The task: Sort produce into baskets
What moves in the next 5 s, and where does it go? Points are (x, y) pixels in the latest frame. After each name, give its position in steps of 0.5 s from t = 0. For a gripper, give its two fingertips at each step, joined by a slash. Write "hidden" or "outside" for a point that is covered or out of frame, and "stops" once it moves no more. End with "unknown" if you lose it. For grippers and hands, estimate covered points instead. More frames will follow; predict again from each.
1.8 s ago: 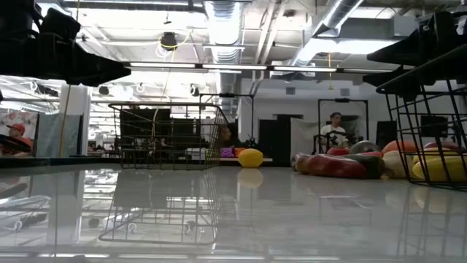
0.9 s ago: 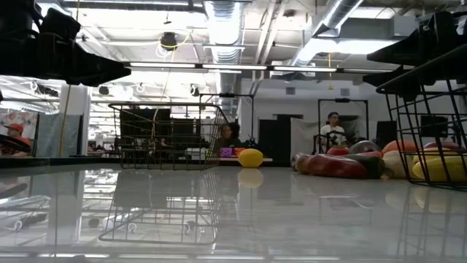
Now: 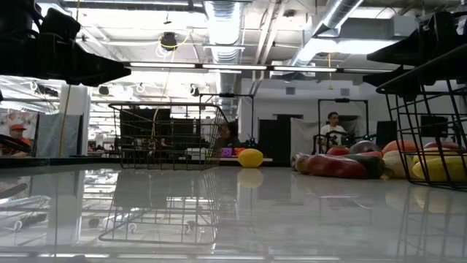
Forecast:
dark red-green mango: (365, 153) (365, 153) (365, 153) (365, 153) (365, 153) (365, 153) (365, 153) (362, 148) (308, 107) (234, 81) (195, 132)
robot's left gripper: (130, 73)/(123, 69) (129, 48)/(120, 33) (125, 33)/(118, 13) (117, 12)/outside (155, 35)/(158, 23) (161, 34)/(163, 23) (162, 37)/(164, 26) (171, 47)/(174, 38) (170, 42)/(173, 32) stops
robot's right gripper: (366, 58)/(363, 79) (366, 37)/(363, 63) (366, 31)/(364, 58) (357, 52)/(357, 74) (338, 96)/(349, 105) (345, 129)/(358, 129) (356, 157)/(368, 150) (361, 157)/(370, 152) (302, 99)/(312, 105) (220, 61)/(229, 72) (199, 80)/(210, 90)

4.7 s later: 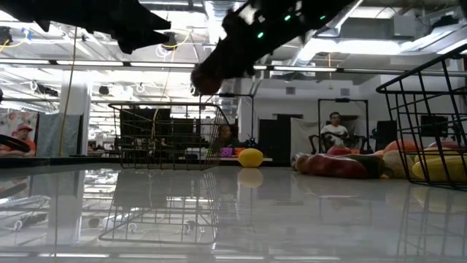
dark red-green mango: (207, 79) (187, 150) (171, 152) (176, 153) (177, 153) (177, 153) (177, 153) (177, 153) (168, 153) stops
yellow lemon: (250, 158) (250, 158) (250, 158) (251, 158) (255, 158) (249, 157) (222, 155) (195, 153) (187, 156) (190, 156) (193, 156)
robot's right gripper: (200, 71)/(211, 79) (215, 86)/(226, 93) (240, 128)/(253, 131) (240, 146)/(252, 146) (244, 161)/(254, 157) (245, 146)/(252, 144) (205, 68)/(215, 72) (195, 86)/(206, 93) (226, 116)/(242, 119) (237, 132)/(253, 133) (239, 147)/(255, 149)

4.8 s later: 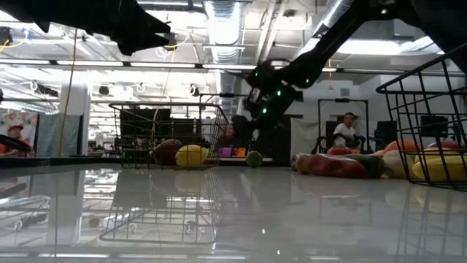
green lime: (253, 159) (266, 159) (269, 159) (268, 159) (267, 159) (268, 150) (232, 110) (196, 87) (185, 148) (184, 160) (184, 160)
robot's left gripper: (169, 42)/(170, 31) (169, 42)/(170, 31) (169, 42)/(170, 31) (169, 42)/(170, 30) (169, 41)/(170, 30) (169, 41)/(170, 29) (169, 39)/(171, 27) outside (192, 8)/outside (193, 22)/(195, 15) (193, 28)/(195, 20)
robot's right gripper: (237, 148)/(253, 149) (241, 144)/(256, 145) (252, 139)/(263, 139) (265, 157)/(270, 155) (263, 162)/(267, 158) (265, 161)/(269, 157) (222, 76)/(230, 80) (194, 71)/(202, 80) (242, 91)/(251, 94) (279, 150)/(296, 146) (289, 159)/(306, 153)

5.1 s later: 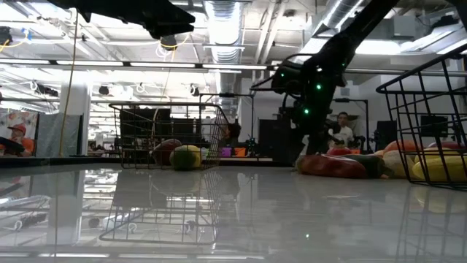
purple sweet potato: (309, 162) (306, 150) (303, 138) (338, 140) (399, 152) (448, 163) (447, 167) stops
orange carrot: (361, 161) (361, 161) (361, 161) (361, 161) (361, 161) (361, 161) (361, 161) (361, 161) (361, 161) (361, 161) (360, 150)
robot's right gripper: (290, 163)/(306, 158) (292, 168)/(306, 163) (295, 166)/(302, 164) (292, 75)/(296, 83) (441, 18)/(431, 45) (460, 47)/(455, 71) (347, 91)/(358, 95) (331, 133)/(339, 133) (349, 157)/(355, 154) (360, 170)/(367, 168) (358, 154)/(363, 154)

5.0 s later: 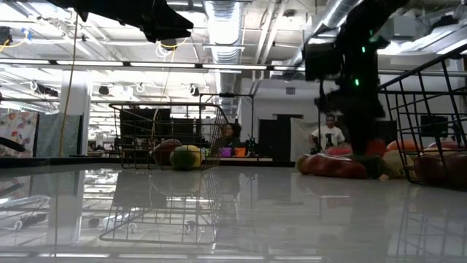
orange carrot: (360, 150) (404, 58) (460, 101) (445, 150) stops
long red pepper: (332, 166) (332, 166) (332, 166) (332, 166) (332, 166) (332, 166) (332, 166) (332, 166) (333, 166) (328, 147) (390, 66)
robot's left gripper: (190, 35)/(192, 28) (189, 35)/(191, 28) (176, 20)/(178, 11) (183, 29)/(184, 21) (184, 25)/(185, 15) (184, 24)/(185, 14) (184, 27)/(184, 18) (184, 27)/(184, 18) (183, 28)/(184, 19) (183, 29)/(184, 21) (180, 32)/(182, 26)
robot's right gripper: (358, 154)/(363, 154) (412, 53)/(417, 65) outside (426, 66)/(436, 69) (441, 117)/(455, 114) (409, 127)/(421, 126) (322, 141)/(331, 142) (310, 165)/(317, 157) (312, 170)/(317, 164) (310, 149)/(312, 146) (348, 70)/(352, 74)

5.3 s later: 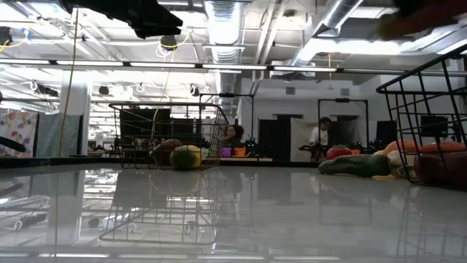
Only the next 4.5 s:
long red pepper: (427, 18) (454, 159) stops
long green pepper: (355, 165) (355, 165) (355, 165) (355, 165) (355, 165) (355, 149) (376, 93) (431, 85) (457, 134) (461, 139)
robot's right gripper: (407, 20)/(409, 31) (414, 24)/(418, 36) (334, 106)/(345, 108) (341, 145)/(350, 145) (346, 165)/(354, 163) (351, 171)/(354, 170) (349, 91)/(352, 95) outside (414, 68)/(418, 72) (366, 130)/(375, 128)

